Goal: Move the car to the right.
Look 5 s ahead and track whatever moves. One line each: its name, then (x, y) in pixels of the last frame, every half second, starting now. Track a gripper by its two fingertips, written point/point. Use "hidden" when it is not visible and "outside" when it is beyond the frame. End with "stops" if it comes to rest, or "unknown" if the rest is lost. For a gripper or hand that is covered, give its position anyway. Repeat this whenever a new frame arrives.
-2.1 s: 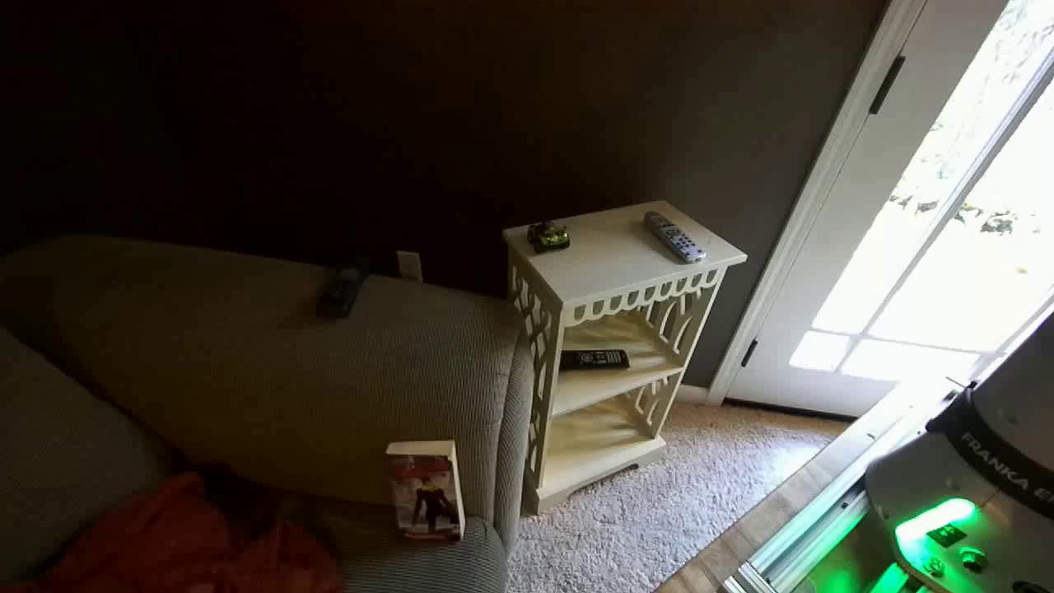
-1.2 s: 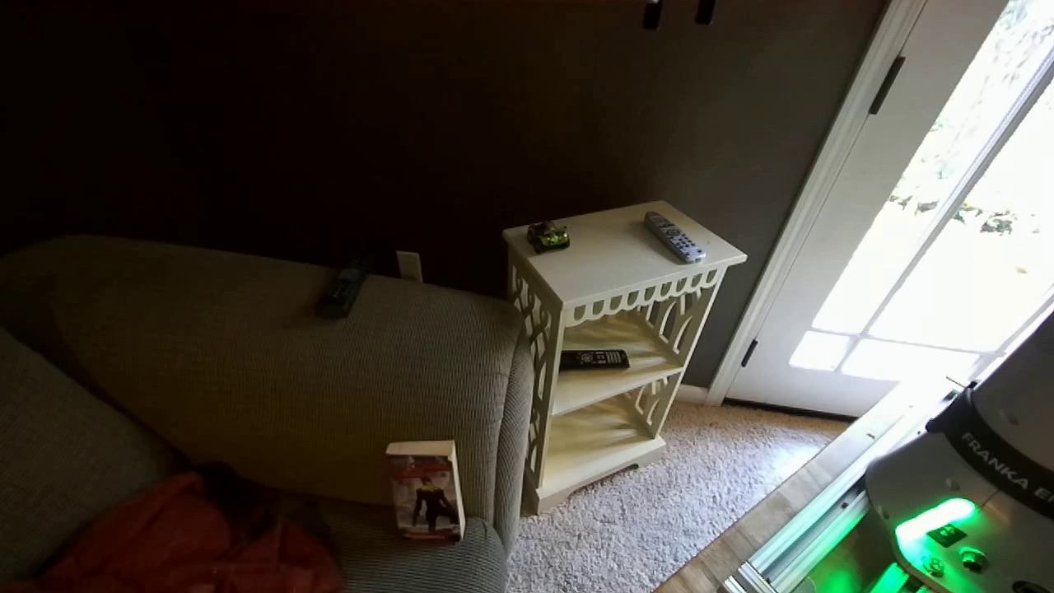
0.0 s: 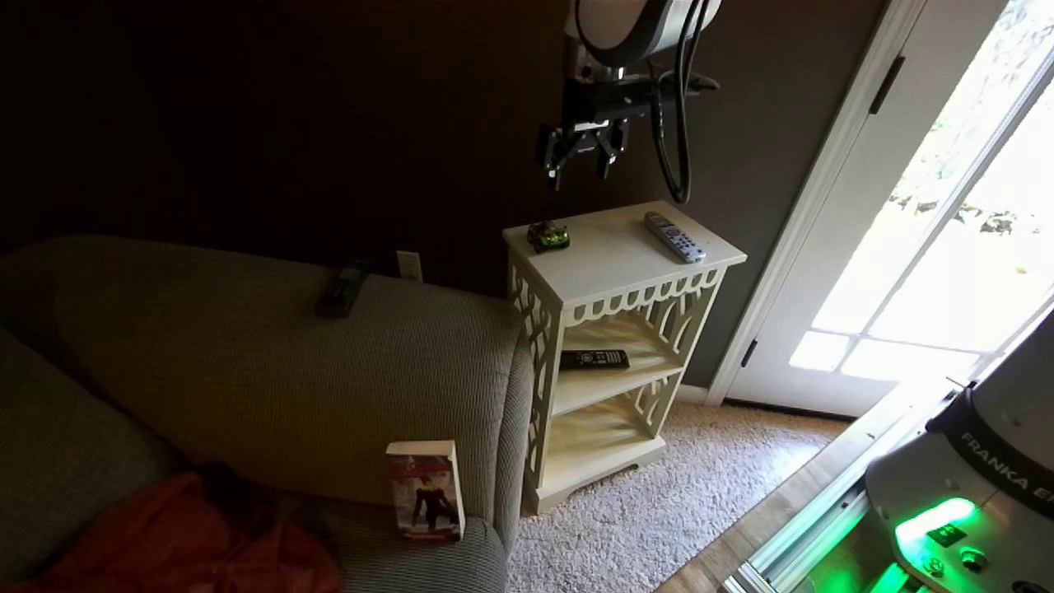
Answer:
green and black toy car: (548, 237) (548, 237) (548, 237) (548, 237) (548, 237) (549, 237) (551, 232) (559, 217) (590, 212) (619, 205) (650, 197)
gripper: (603, 174)/(560, 185) (601, 175)/(557, 186) (586, 201)/(543, 210) (578, 209)/(536, 217) (573, 218)/(533, 227) (571, 226)/(533, 235) (565, 233)/(537, 241) (575, 203)/(546, 210) (611, 183)/(582, 190) (629, 183)/(600, 189) (666, 176)/(636, 181)

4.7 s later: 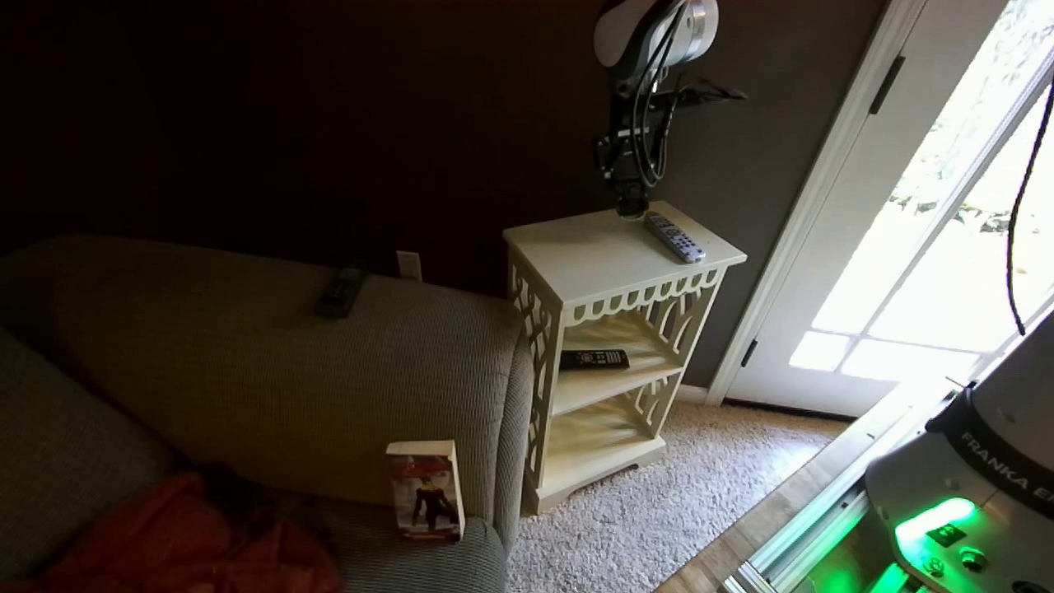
green and black toy car: (632, 201) (665, 193) (670, 189) (663, 194) (646, 187) (641, 185) (641, 186) (637, 187) hidden hidden hidden
gripper: (646, 180)/(617, 185) (680, 173)/(650, 177) (691, 167)/(662, 170) (679, 174)/(651, 177) (659, 164)/(633, 167) (651, 161)/(626, 166) (651, 163)/(626, 169) (647, 163)/(622, 169) (640, 164)/(615, 170) (638, 162)/(613, 169) (631, 167)/(607, 174)

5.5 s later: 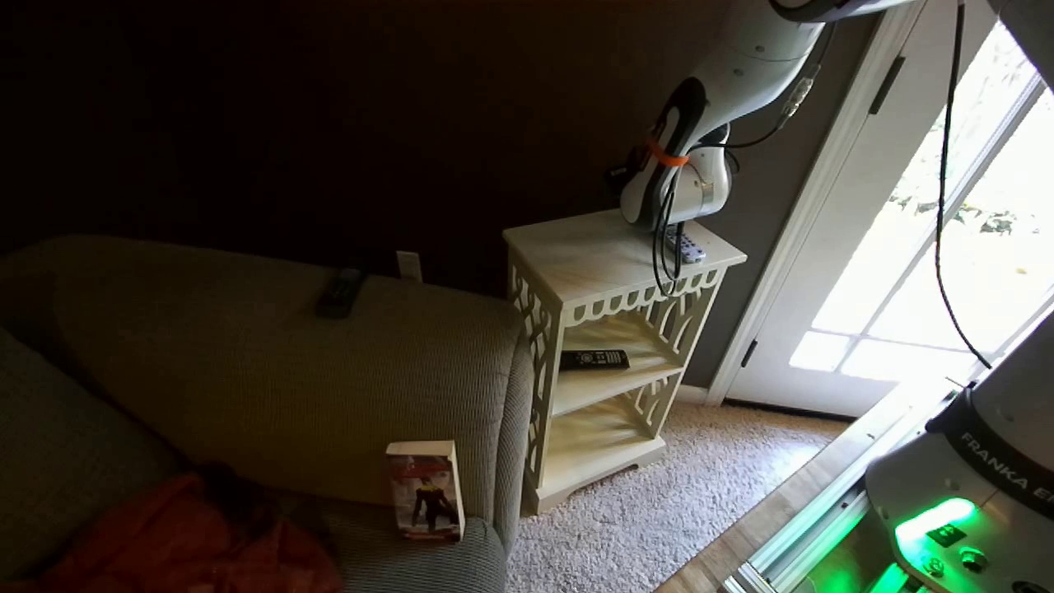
gripper: (636, 172)/(612, 179) (658, 183)/(633, 191) (669, 189)/(644, 199) (677, 194)/(652, 205) (684, 200)/(661, 212) (687, 203)/(664, 215) (690, 207)/(666, 217) (693, 215)/(663, 226) (685, 214)/(651, 223) (684, 198)/(649, 206) (693, 170)/(652, 176)

